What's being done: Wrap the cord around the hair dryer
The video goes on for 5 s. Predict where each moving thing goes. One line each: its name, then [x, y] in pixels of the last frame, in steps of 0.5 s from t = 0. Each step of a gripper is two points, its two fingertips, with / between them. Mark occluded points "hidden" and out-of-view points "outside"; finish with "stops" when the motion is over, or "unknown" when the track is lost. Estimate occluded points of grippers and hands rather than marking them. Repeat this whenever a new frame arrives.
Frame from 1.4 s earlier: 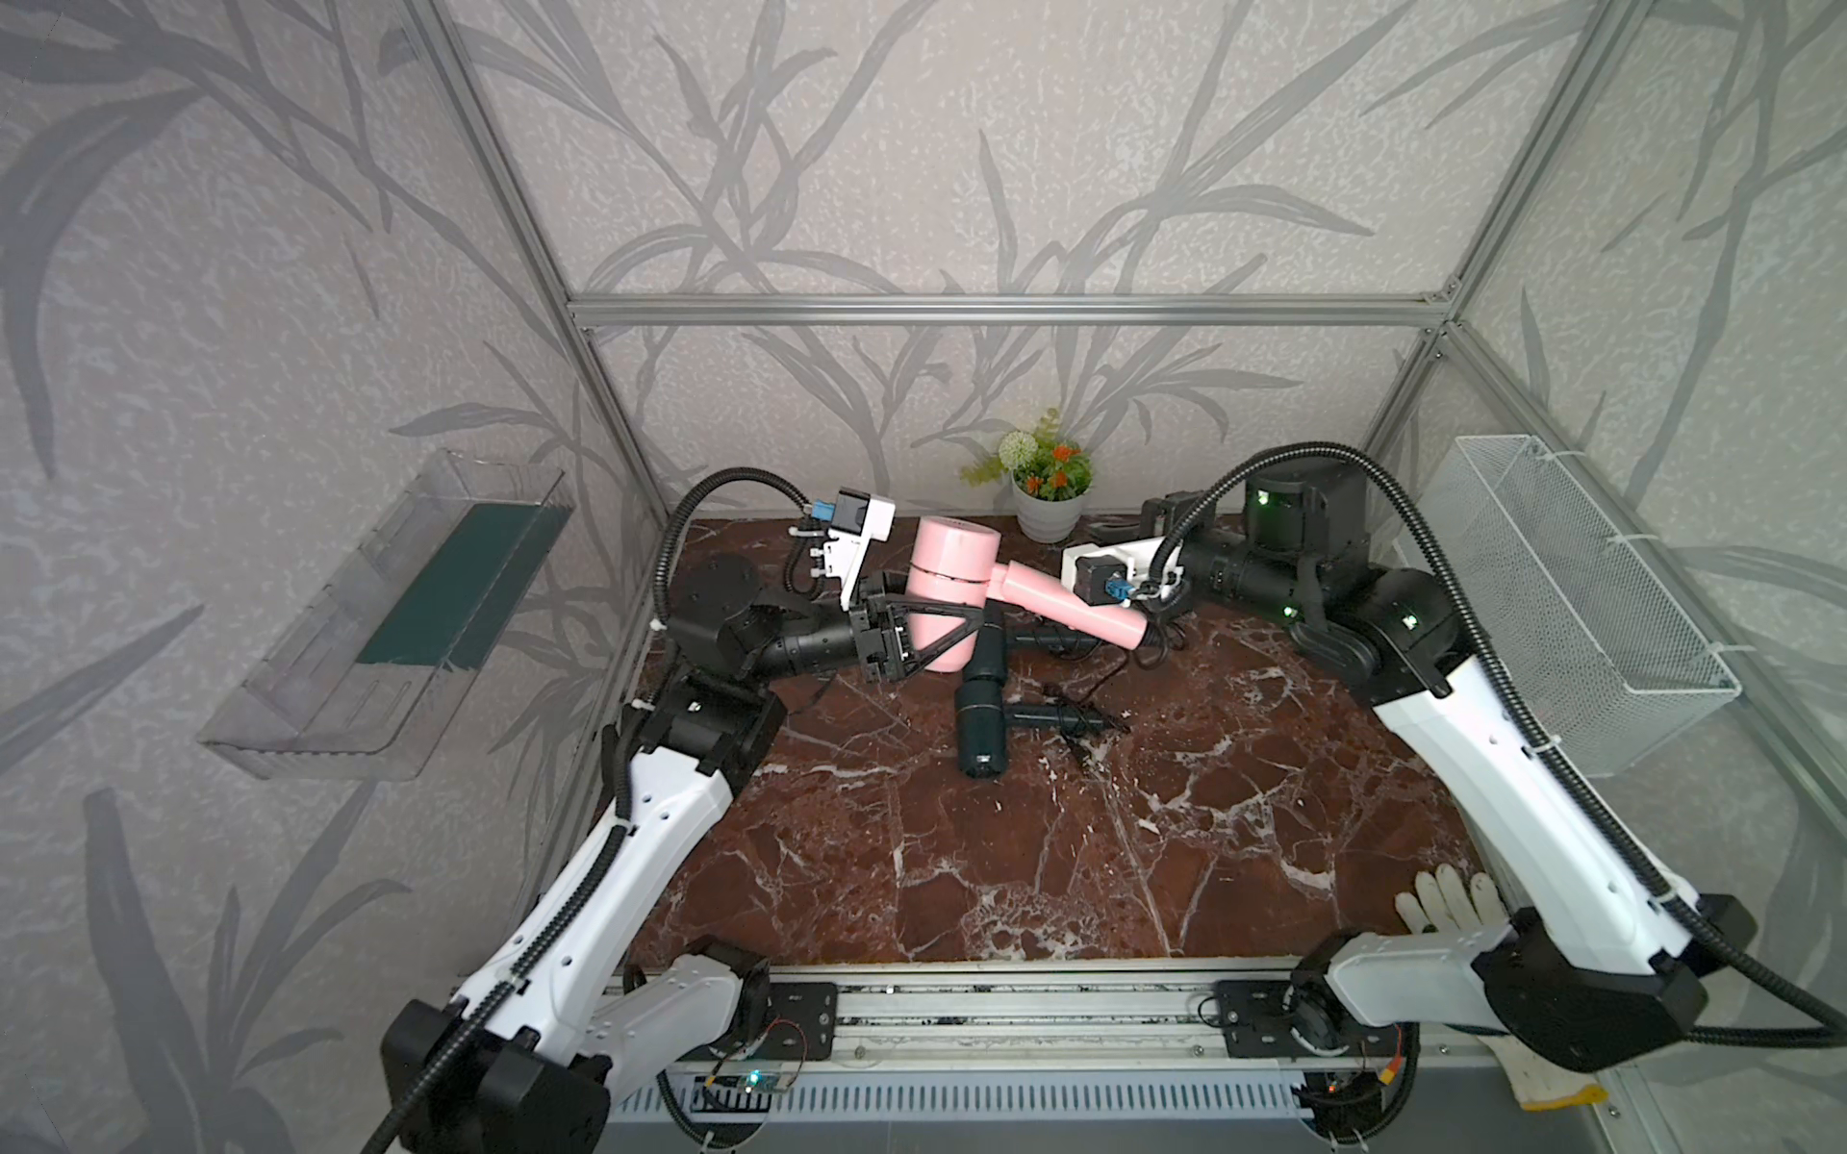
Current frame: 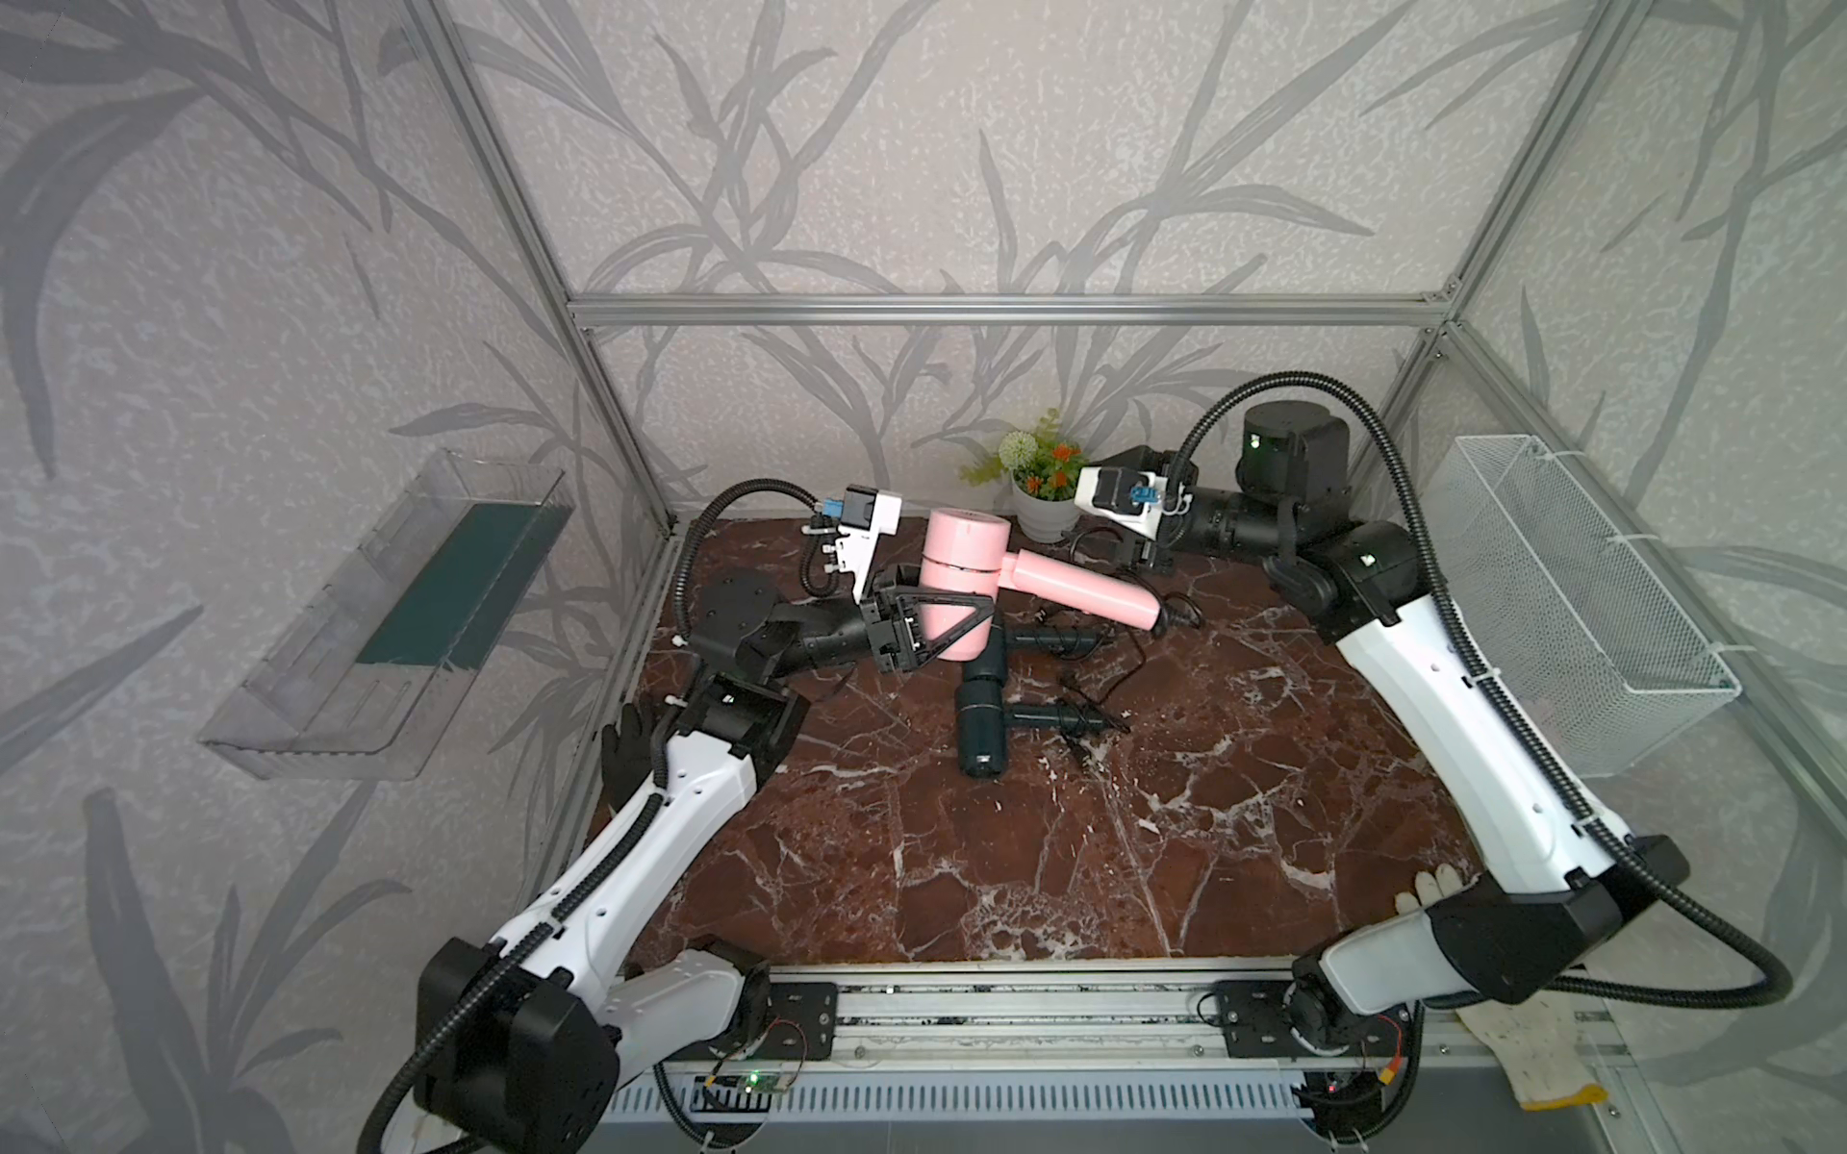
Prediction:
pink hair dryer: [1007, 586] [997, 564] [987, 542] [971, 513] [943, 475] [913, 446] [885, 425] [869, 421] [854, 414] [840, 405] [862, 441]
black power cord: [1154, 615] [1174, 622] [1194, 629] [1206, 619] [1126, 593] [1078, 571] [1050, 545] [1047, 535] [1023, 520] [993, 503] [1000, 520]
left gripper: [993, 600]/[978, 589] [986, 578]/[971, 570] [978, 557]/[964, 551] [967, 527]/[953, 526] [940, 490]/[928, 494] [908, 461]/[898, 469] [880, 444]/[871, 453] [863, 441]/[857, 450] [847, 434]/[843, 444] [832, 425]/[828, 436] [855, 458]/[850, 465]
right gripper: [1088, 528]/[1094, 539] [1102, 553]/[1109, 564] [1117, 577]/[1125, 589] [1123, 628]/[1132, 642] [1112, 696]/[1118, 711] [1091, 738]/[1101, 752] [1083, 740]/[1094, 752] [1071, 734]/[1080, 745] [1064, 727]/[1072, 738] [1058, 719]/[1067, 730] [1065, 669]/[1073, 681]

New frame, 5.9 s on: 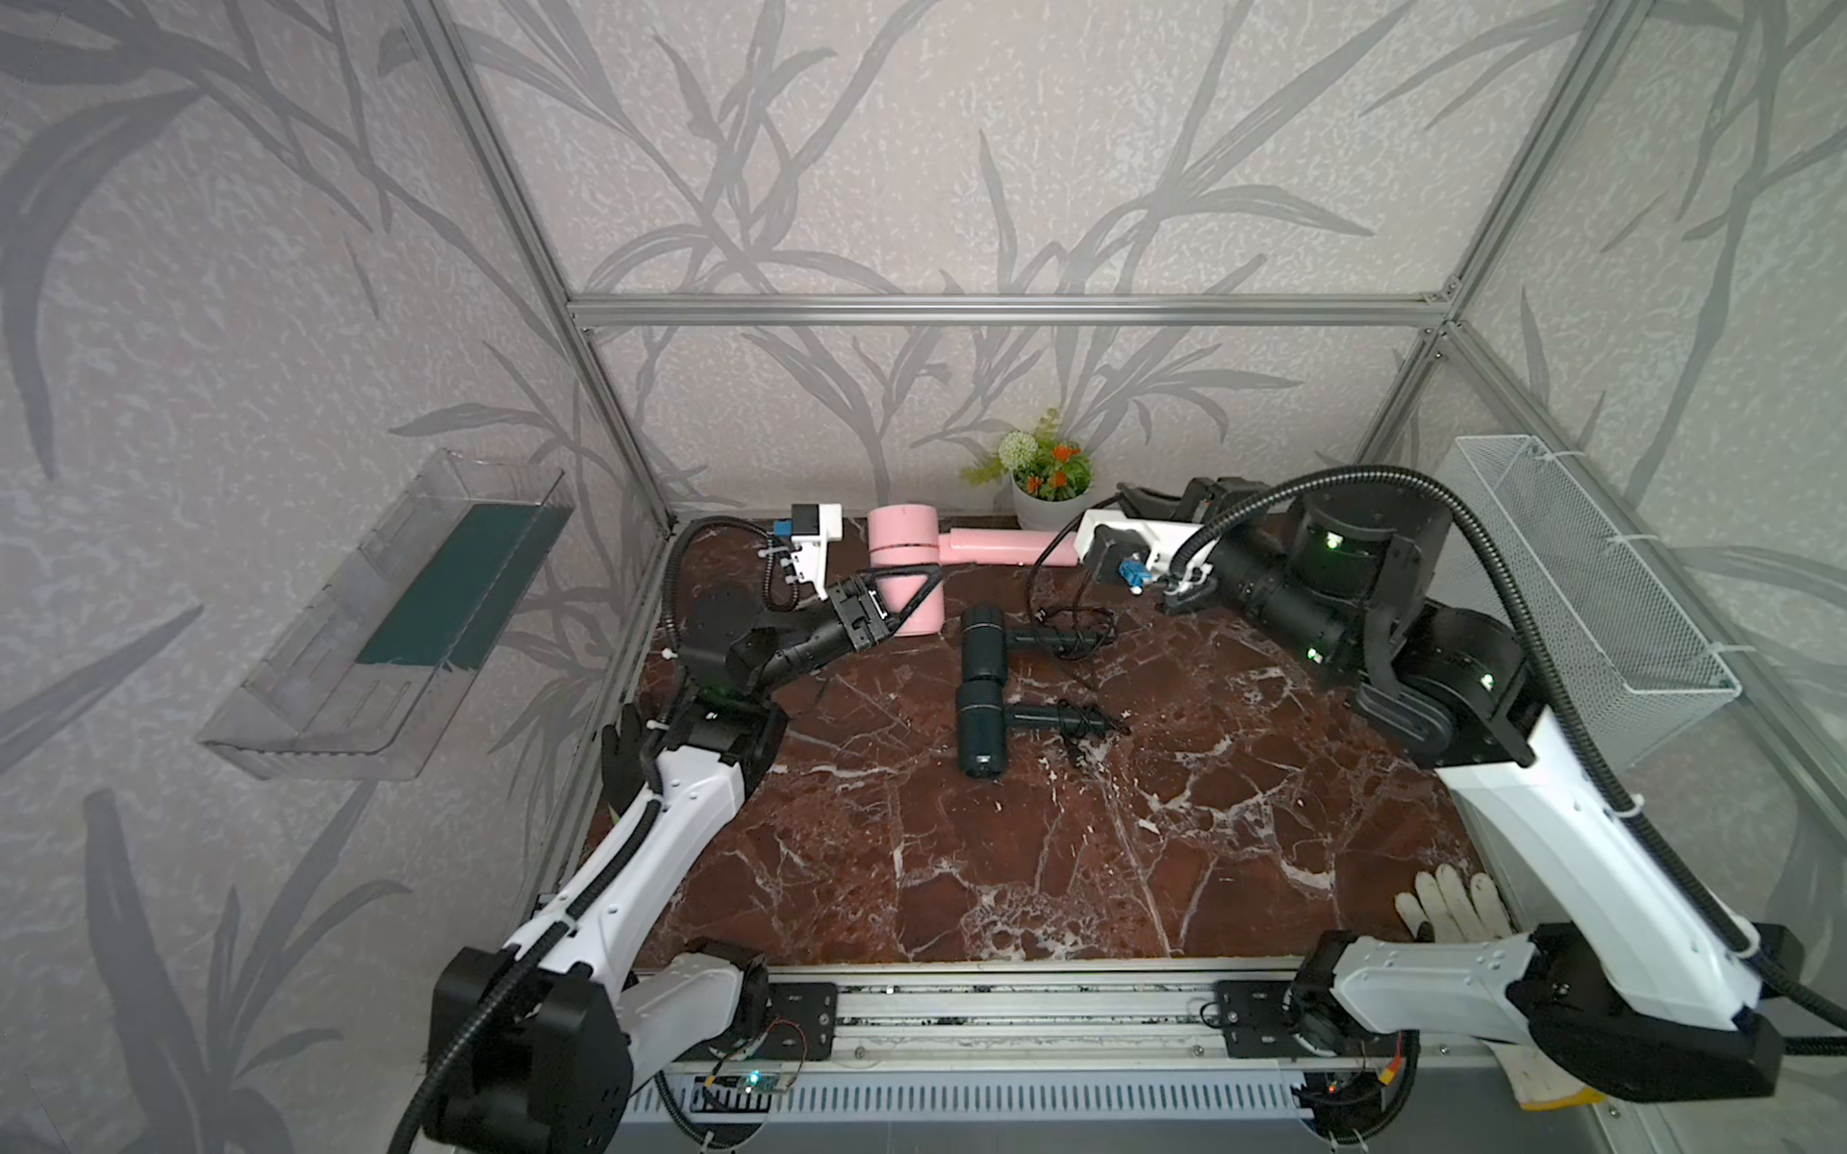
pink hair dryer: [947, 563] [932, 539] [917, 501] [885, 503] [895, 593] [932, 612] [953, 588] [964, 572] [970, 565] [955, 594] [984, 619]
black power cord: [1056, 591] [1085, 568] [1022, 527] [978, 537] [987, 584] [1036, 597] [1062, 611] [1062, 634] [1061, 652] [1056, 655] [1083, 630]
left gripper: [944, 568]/[932, 563] [921, 557]/[909, 554] [906, 520]/[894, 521] [889, 523]/[873, 518] [906, 613]/[886, 596] [929, 634]/[913, 620] [931, 594]/[925, 591] [921, 551]/[927, 561] [911, 527]/[927, 546] [903, 577]/[918, 591] [953, 622]/[945, 620]
right gripper: [1091, 531]/[1097, 542] [1102, 525]/[1108, 537] [1049, 636]/[1055, 645] [1035, 671]/[1041, 681] [1055, 558]/[1061, 570] [1061, 549]/[1067, 561] [1065, 610]/[1071, 622] [1051, 665]/[1056, 677] [1037, 709]/[1043, 721] [1027, 707]/[1033, 718] [1013, 672]/[1019, 683]

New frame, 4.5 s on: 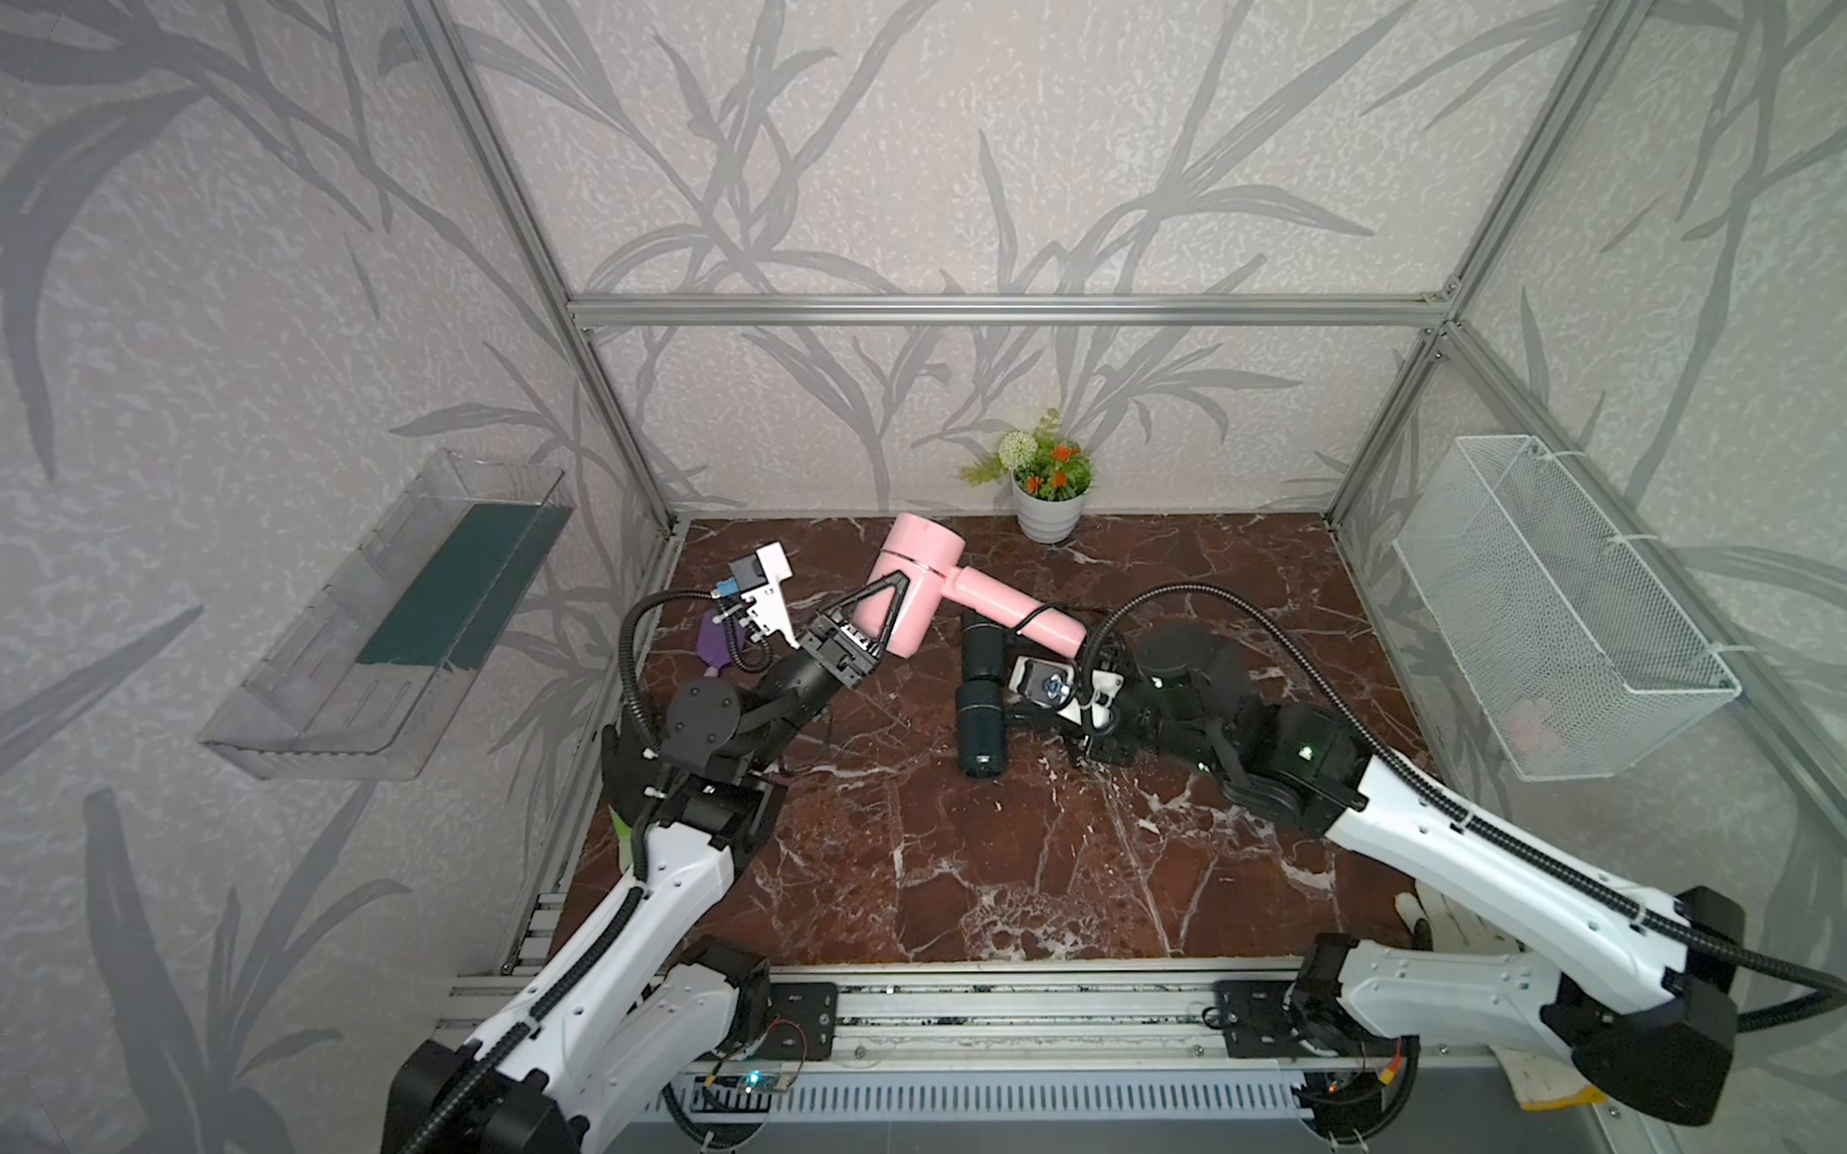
pink hair dryer: [955, 594] [984, 619] [998, 625] [998, 621] [992, 623] [985, 627] [977, 631] [1010, 726] [1039, 776] [1056, 778] [1059, 775]
black power cord: [1056, 655] [1083, 630] [1096, 618] [1099, 615] [1090, 624] [1077, 635] [1065, 647] [1043, 726] [1034, 771] [1021, 785] [1013, 791]
left gripper: [903, 577]/[918, 591] [953, 622]/[945, 620] [975, 636]/[957, 627] [975, 632]/[958, 624] [966, 629]/[954, 625] [955, 625]/[948, 628] [943, 621]/[942, 631] [941, 655]/[933, 666] [928, 683]/[918, 694] [909, 695]/[900, 707] [901, 695]/[892, 707]
right gripper: [1027, 707]/[1033, 718] [1013, 672]/[1019, 683] [999, 653]/[1004, 665] [993, 650]/[999, 661] [996, 670]/[1002, 681] [1000, 696]/[1005, 707] [1003, 722]/[1009, 733] [1014, 740]/[1020, 752] [1028, 751]/[1035, 763] [1052, 769]/[1063, 780] [1073, 814]/[1095, 830]

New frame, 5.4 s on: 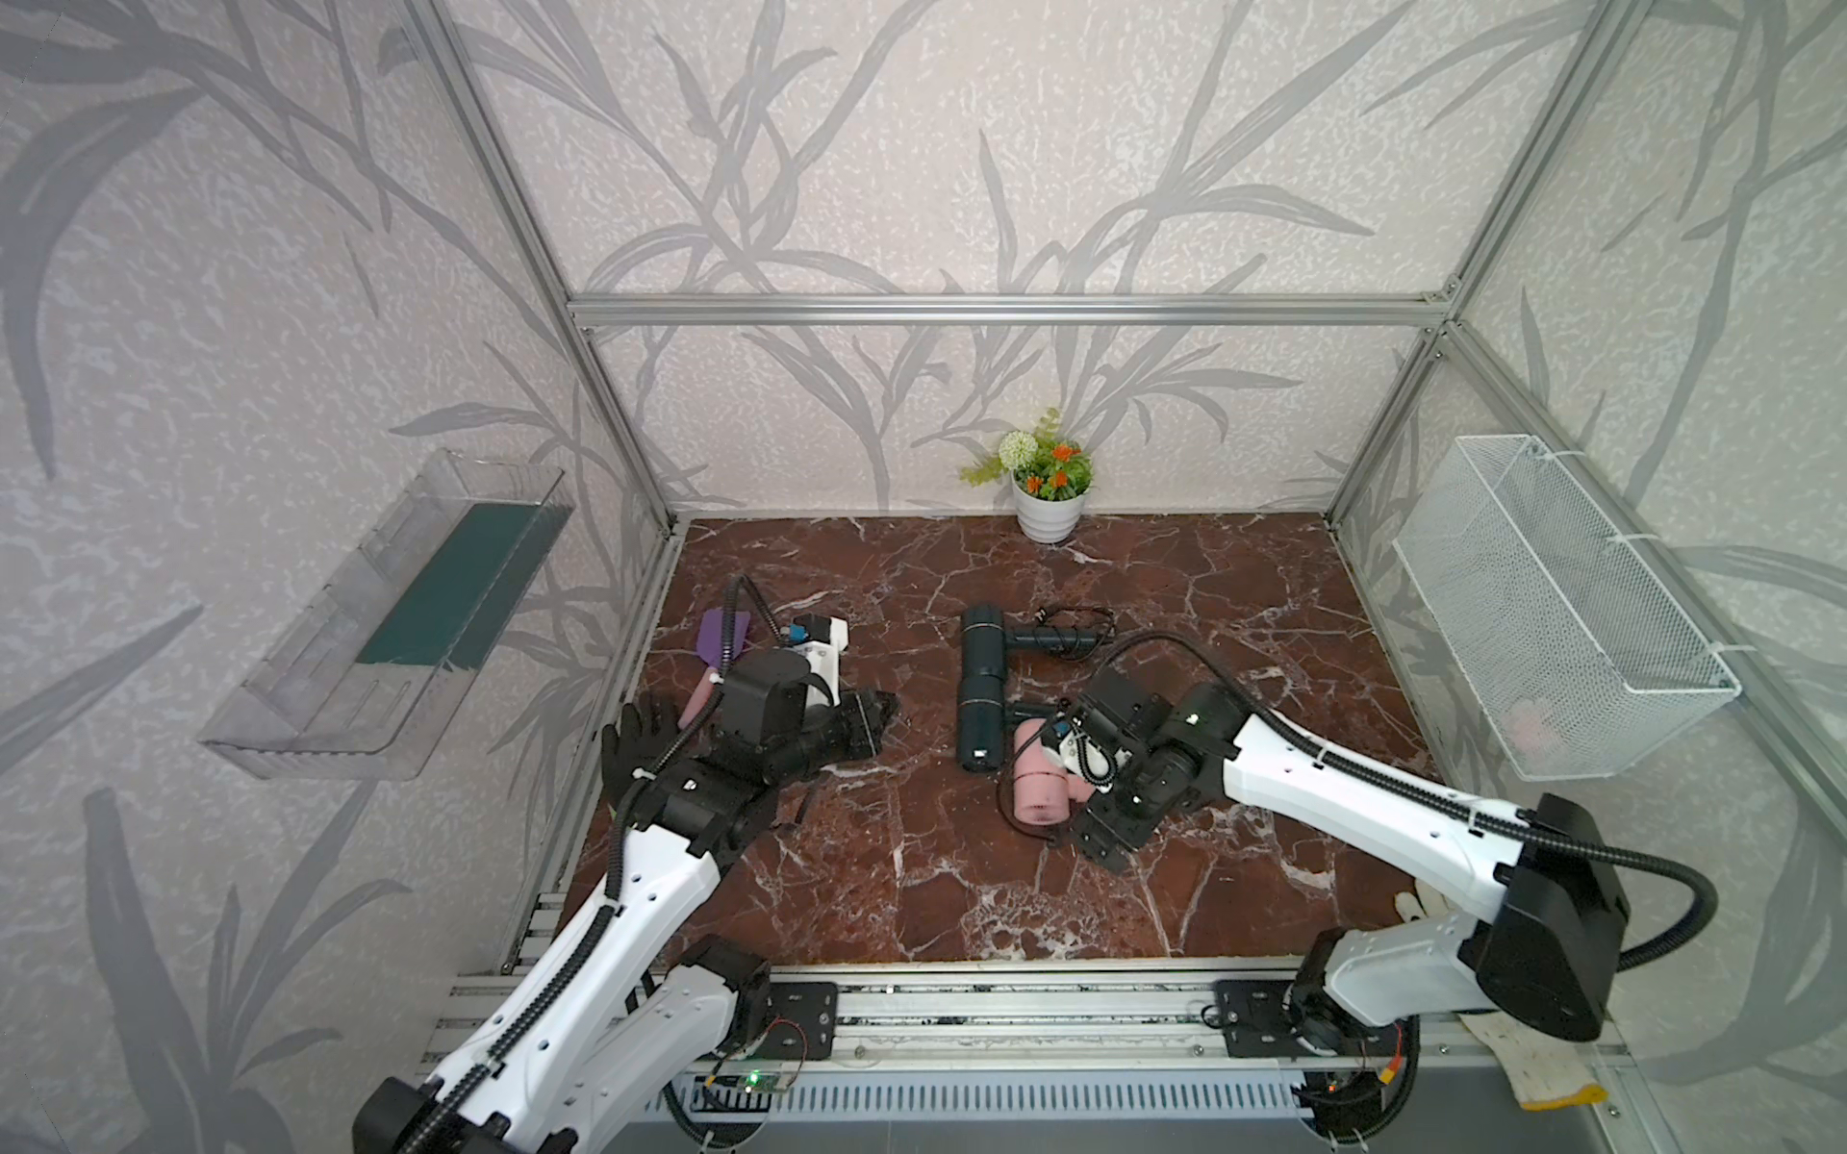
pink hair dryer: [1059, 773] [1059, 773] [1059, 773] [1059, 773] [1059, 773] [1066, 777] [1084, 744] [1077, 651] [1049, 619] [998, 600] [952, 562]
black power cord: [1030, 788] [1025, 800] [1027, 802] [1030, 802] [1030, 802] [1040, 817] [1063, 825] [1067, 774] [1057, 742] [1053, 724] [1049, 680]
left gripper: [897, 695]/[889, 707] [893, 690]/[884, 702] [892, 690]/[883, 701] [892, 690]/[883, 701] [892, 695]/[883, 707] [898, 693]/[889, 705] [940, 681]/[928, 694] [1012, 647]/[991, 656] [1026, 622]/[997, 628] [994, 587]/[963, 605] [950, 548]/[922, 573]
right gripper: [1076, 845]/[1108, 868] [1079, 915]/[1120, 948] [1097, 808]/[1120, 840] [1117, 785]/[1131, 816] [1114, 767]/[1123, 805] [1110, 760]/[1126, 796] [1127, 704]/[1147, 731] [1118, 601]/[1140, 627] [1094, 567]/[1112, 595] [1066, 586]/[1081, 608] [1036, 640]/[1050, 657]

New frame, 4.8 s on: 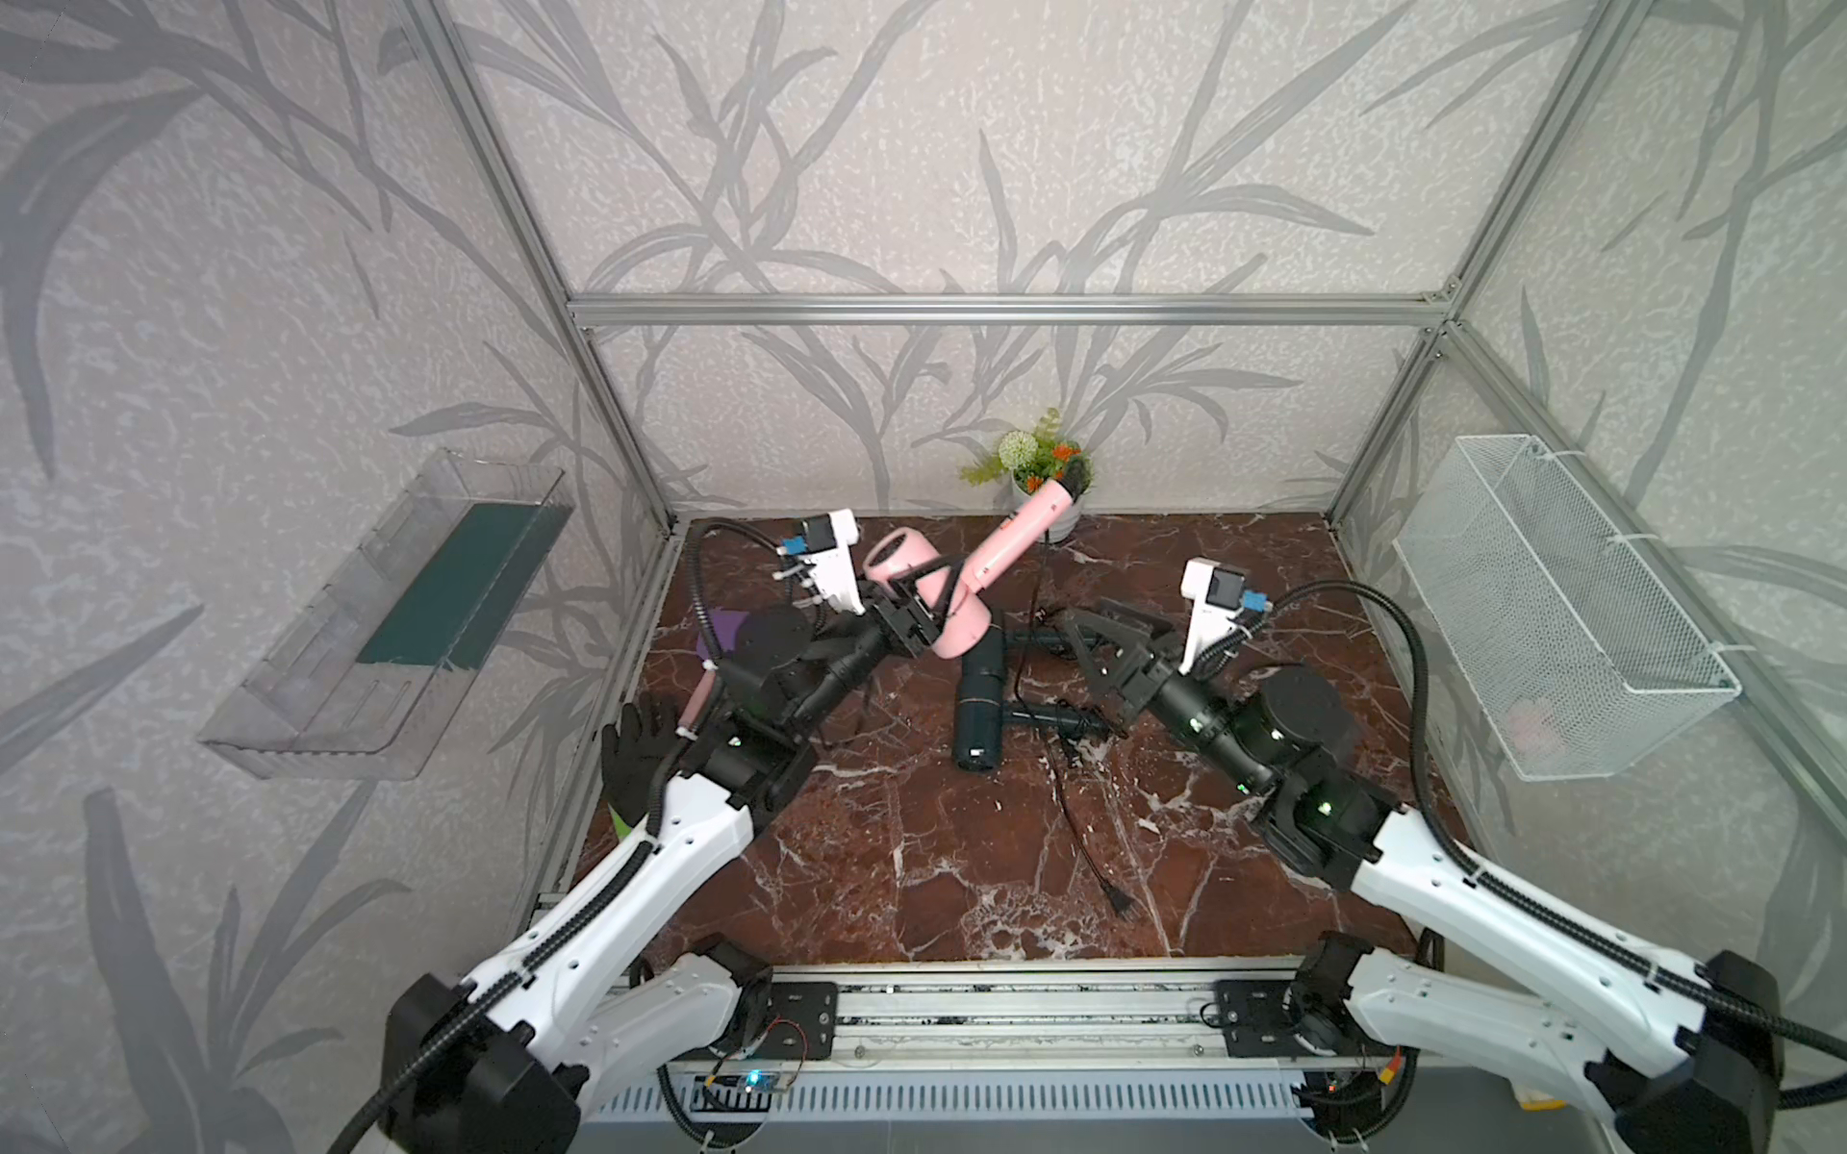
pink hair dryer: [958, 574] [940, 539] [932, 551] [922, 529] [983, 502] [1012, 572] [1004, 655] [990, 710] [983, 639] [970, 586] [958, 594]
black power cord: [1053, 710] [1041, 621] [1039, 612] [1048, 585] [1115, 541] [1134, 565] [1143, 631] [1153, 677] [1120, 615] [1085, 568] [1071, 580]
left gripper: [955, 563]/[926, 586] [940, 519]/[914, 547] [929, 534]/[903, 563] [920, 507]/[894, 539] [968, 481]/[950, 515] [1018, 550]/[994, 559] [1012, 641]/[988, 635] [993, 702]/[970, 688] [978, 632]/[953, 640] [967, 578]/[942, 597] [967, 589]/[944, 589]
right gripper: [1056, 615]/[1068, 629] [995, 691]/[1014, 713] [998, 672]/[1013, 701] [998, 663]/[1011, 691] [1056, 631]/[1063, 646] [1089, 577]/[1095, 589] [1114, 574]/[1120, 586] [1144, 586]/[1150, 597] [1117, 618]/[1123, 628] [1084, 634]/[1090, 644] [1068, 626]/[1074, 638]

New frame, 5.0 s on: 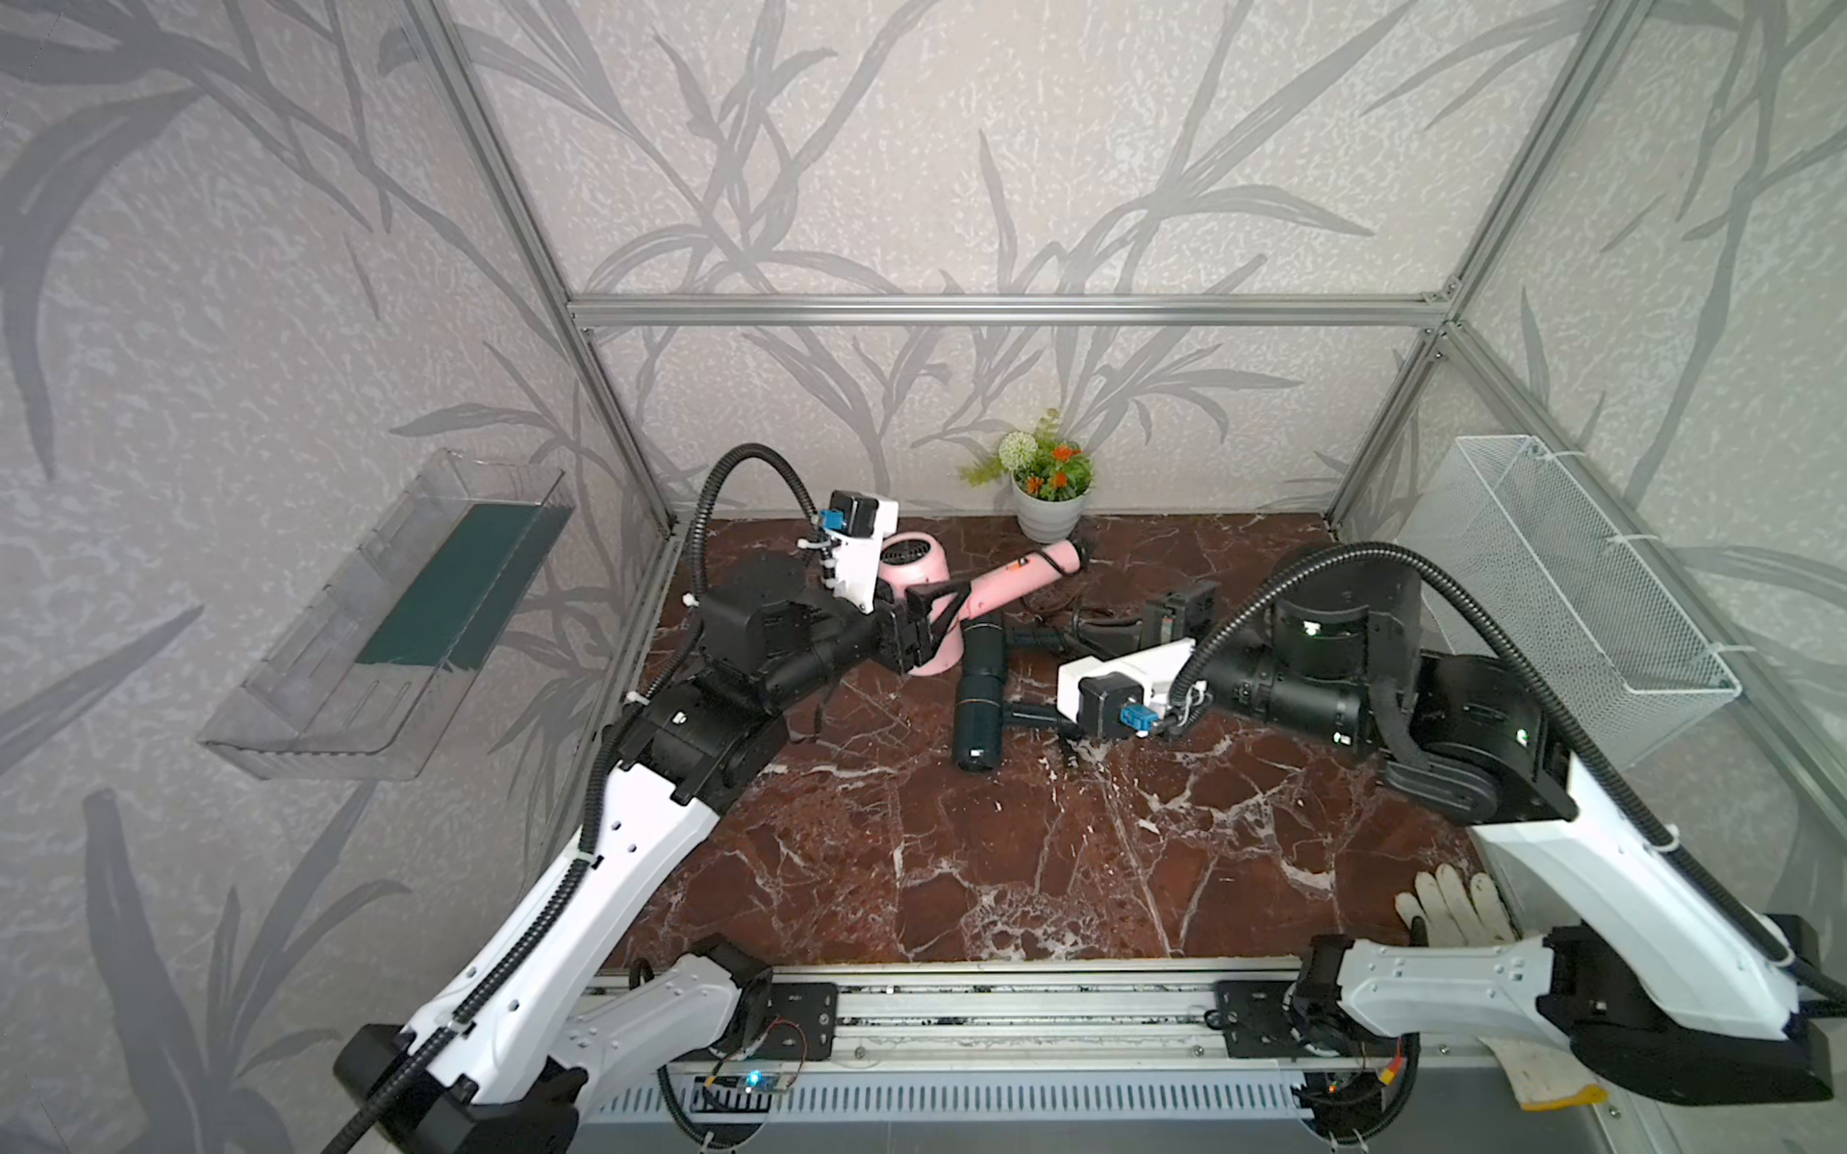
pink hair dryer: [958, 594] [974, 697] [1004, 687] [991, 602] [973, 591] [981, 681] [1004, 683] [1004, 677] [1004, 661] [1004, 643] [1010, 632]
black power cord: [1071, 580] [1114, 696] [1154, 692] [1114, 589] [1079, 591] [1104, 679] [1146, 691] [1162, 727] [1164, 709] [1169, 678] [1167, 656]
left gripper: [967, 589]/[944, 589] [978, 700]/[955, 686] [1001, 692]/[978, 681] [990, 603]/[963, 608] [984, 589]/[961, 586] [992, 684]/[966, 672] [1010, 683]/[984, 671] [1010, 679]/[984, 668] [1008, 664]/[982, 654] [1009, 646]/[983, 639] [1016, 632]/[990, 627]
right gripper: [1068, 626]/[1074, 638] [1093, 640]/[1099, 651] [1108, 666]/[1114, 678] [1081, 659]/[1087, 671] [1065, 626]/[1071, 638] [1090, 628]/[1096, 640] [1121, 643]/[1127, 655] [1128, 670]/[1134, 684] [1136, 679]/[1151, 699] [1133, 692]/[1164, 718] [1142, 701]/[1172, 734]

